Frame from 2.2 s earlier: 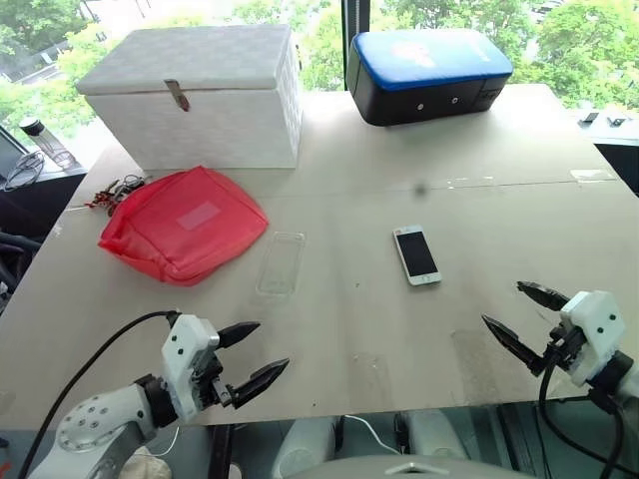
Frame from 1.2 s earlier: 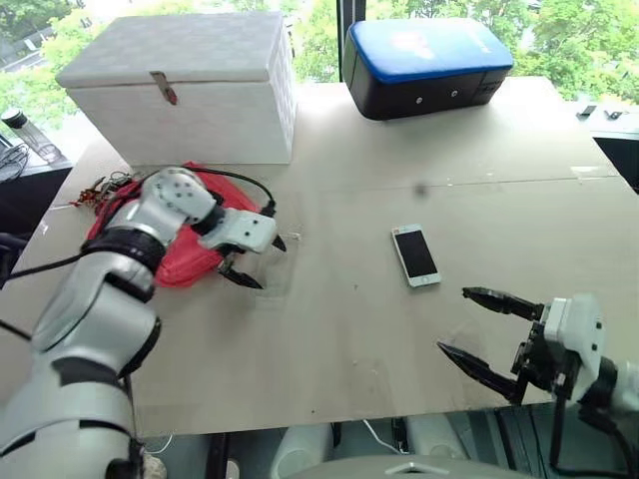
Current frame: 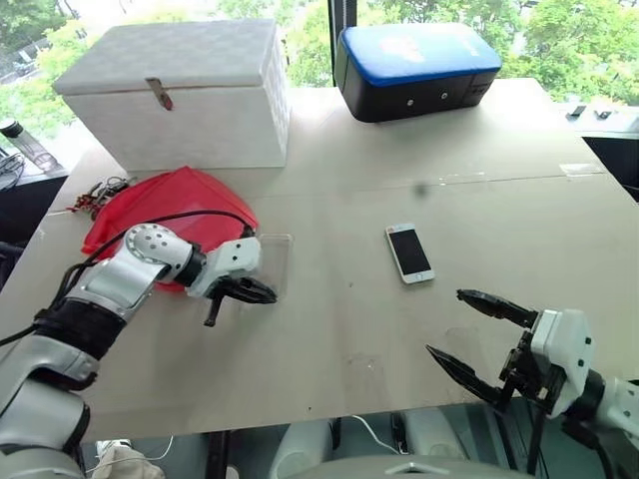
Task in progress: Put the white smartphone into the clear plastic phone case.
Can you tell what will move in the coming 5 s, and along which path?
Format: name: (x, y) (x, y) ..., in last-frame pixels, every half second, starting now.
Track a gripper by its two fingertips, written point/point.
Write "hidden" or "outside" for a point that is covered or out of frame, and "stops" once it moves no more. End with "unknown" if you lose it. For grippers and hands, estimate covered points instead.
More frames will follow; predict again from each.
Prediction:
clear plastic phone case: (268, 267) (317, 254) (376, 237) (357, 238) (350, 266) (345, 275) stops
white smartphone: (410, 253) (420, 254) (431, 255) (420, 251) (420, 251) (417, 249) (410, 249) (386, 253) (357, 265) (352, 274) (350, 272)
left gripper: (277, 300)/(276, 294) (310, 279)/(310, 264) (350, 254)/(351, 227) (347, 253)/(347, 243) (350, 287)/(347, 277) (316, 303)/(298, 268) (304, 307)/(284, 263) (296, 318)/(275, 274) (284, 338)/(260, 295) stops
right gripper: (425, 345)/(456, 293) (431, 346)/(462, 294) (437, 347)/(468, 294) (432, 353)/(467, 305) (433, 304)/(469, 271) (408, 271)/(439, 252) (399, 266)/(424, 246) (384, 271)/(398, 243) (365, 284)/(361, 247) (364, 291)/(353, 255) (364, 286)/(348, 252)

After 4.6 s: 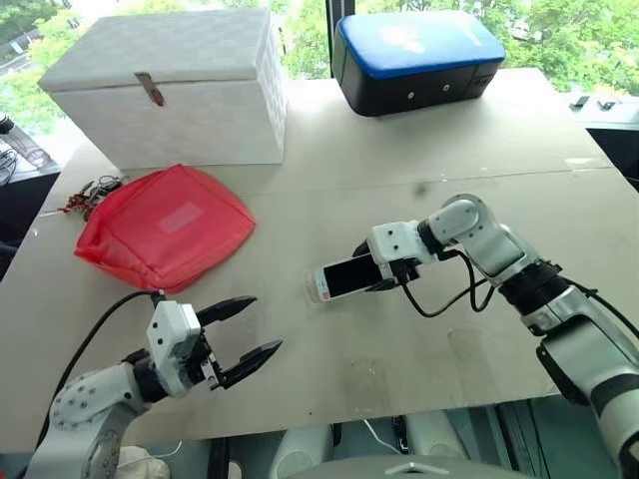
clear plastic phone case: (341, 279) (341, 277) (341, 277) (341, 277) (340, 276) (343, 278) (346, 276) (350, 274) (354, 265) (367, 261) (385, 265)
white smartphone: (352, 274) (349, 271) (350, 271) (349, 271) (347, 270) (351, 272) (353, 271) (354, 270) (356, 262) (368, 258) (386, 262)
left gripper: (284, 340)/(258, 297) (286, 341)/(261, 297) (287, 336)/(261, 294) (288, 337)/(263, 295) (290, 337)/(265, 295) (290, 323)/(264, 283) (299, 308)/(281, 282) (310, 292)/(303, 282) (318, 274)/(315, 271) (313, 259)/(310, 256) (311, 254)/(308, 251)
right gripper: (364, 290)/(352, 255) (364, 284)/(347, 251) (365, 283)/(349, 251) (361, 267)/(353, 248) (356, 250)/(356, 245) (341, 272)/(340, 267) (359, 270)/(358, 265) (381, 262)/(380, 257) (370, 266)/(369, 261) (378, 270)/(377, 265) (423, 265)/(422, 261)

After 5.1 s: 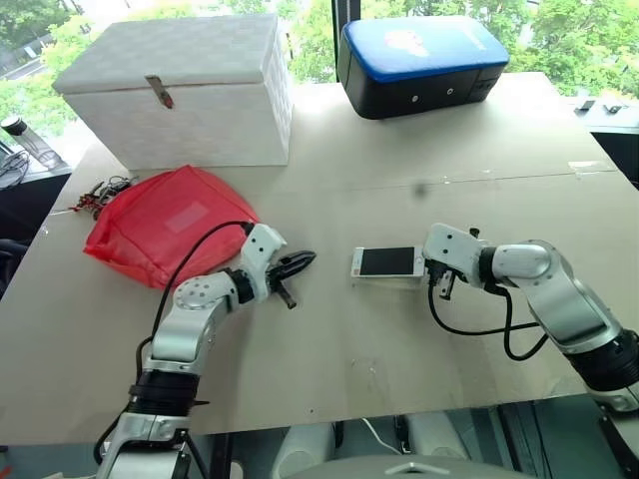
clear plastic phone case: (386, 265) (380, 264) (379, 263) (380, 267) (378, 273) (377, 276) (376, 278) (377, 274) (381, 268) stops
white smartphone: (387, 261) (380, 261) (379, 260) (380, 265) (378, 271) (377, 274) (376, 276) (377, 272) (381, 265) stops
left gripper: (316, 254)/(313, 251) (344, 247)/(341, 243) (365, 259)/(362, 255) (367, 268)/(365, 264) (367, 276)/(364, 273) (367, 279)/(364, 276) (367, 281)/(364, 278) (354, 275)/(351, 272) (334, 265)/(331, 262) (342, 265)/(339, 262) (345, 265)/(342, 262)
right gripper: (424, 264)/(423, 260) (441, 249)/(442, 245) (404, 251)/(405, 247) (398, 260)/(399, 256) (393, 268)/(394, 264) (390, 271)/(391, 267) (389, 271)/(390, 267) (404, 272)/(405, 267) (430, 272)/(431, 267) (430, 268)/(431, 263) (420, 267)/(421, 262)

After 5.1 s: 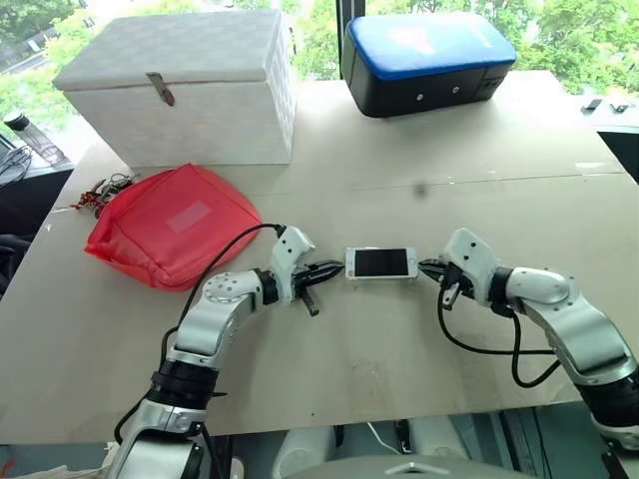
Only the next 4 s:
left gripper: (344, 265)/(341, 262) (340, 265)/(337, 262) (365, 258)/(362, 255) (371, 262)/(368, 259) (371, 267)/(368, 263) (373, 265)/(370, 262) (365, 250)/(359, 246) (350, 225)/(339, 220) (332, 210)/(310, 206)
right gripper: (417, 266)/(418, 262) (411, 265)/(413, 261) (412, 245)/(413, 241) (401, 250)/(402, 246) (398, 256)/(399, 252) (397, 264)/(398, 260) (412, 265)/(416, 259) (429, 255)/(440, 244) (444, 263)/(467, 242)

